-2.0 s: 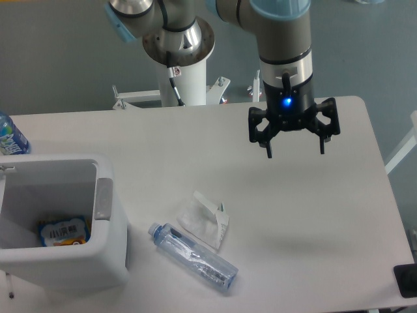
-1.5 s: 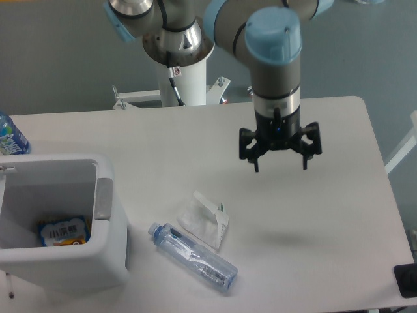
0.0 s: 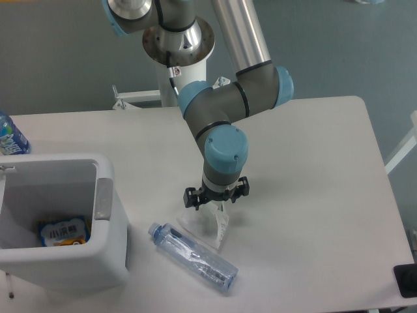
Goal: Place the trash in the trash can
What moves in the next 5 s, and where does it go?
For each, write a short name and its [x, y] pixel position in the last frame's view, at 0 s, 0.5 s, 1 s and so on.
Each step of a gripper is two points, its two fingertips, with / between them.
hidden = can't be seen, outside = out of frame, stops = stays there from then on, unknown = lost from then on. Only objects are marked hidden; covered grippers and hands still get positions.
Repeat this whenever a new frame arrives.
white crumpled plastic wrapper: [205, 220] [208, 217] [212, 215] [244, 213] [217, 211] [107, 196] [45, 198] [58, 216] [81, 227] stops
gripper: [232, 199]/[198, 206] [222, 202]/[213, 204] [225, 200]/[225, 200] [259, 195]/[259, 195] [241, 197]/[241, 197] [126, 177]/[126, 177] [39, 169]/[39, 169] [64, 174]/[4, 158] [181, 194]/[131, 195] [240, 222]/[202, 235] [241, 238]/[208, 253]

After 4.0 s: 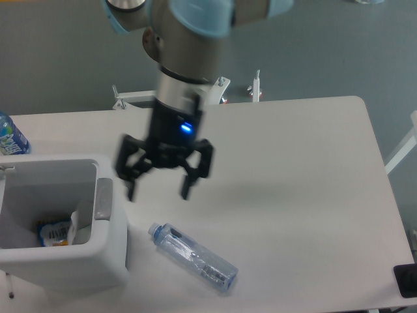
clear plastic bottle: [194, 257] [194, 257] [194, 257] [194, 257] [194, 257] [194, 257] [195, 256] [200, 254] [204, 252] [216, 255] [232, 262]
gripper: [181, 194]/[131, 195] [240, 222]/[202, 235] [241, 238]/[208, 253] [234, 250]/[202, 267] [236, 257]/[205, 276] [231, 258]/[202, 278] [227, 260]/[202, 277] [224, 262]/[205, 275] [225, 262]/[205, 274] [248, 266]/[226, 277] [262, 268]/[235, 277]

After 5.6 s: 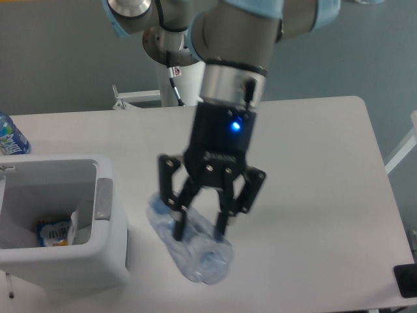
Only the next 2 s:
clear plastic bottle: [190, 239] [101, 222] [40, 225] [63, 223] [70, 220]
gripper: [219, 239]/[180, 236] [129, 221]/[85, 212] [54, 232]/outside [91, 221]/[24, 202] [243, 205]/[176, 208]

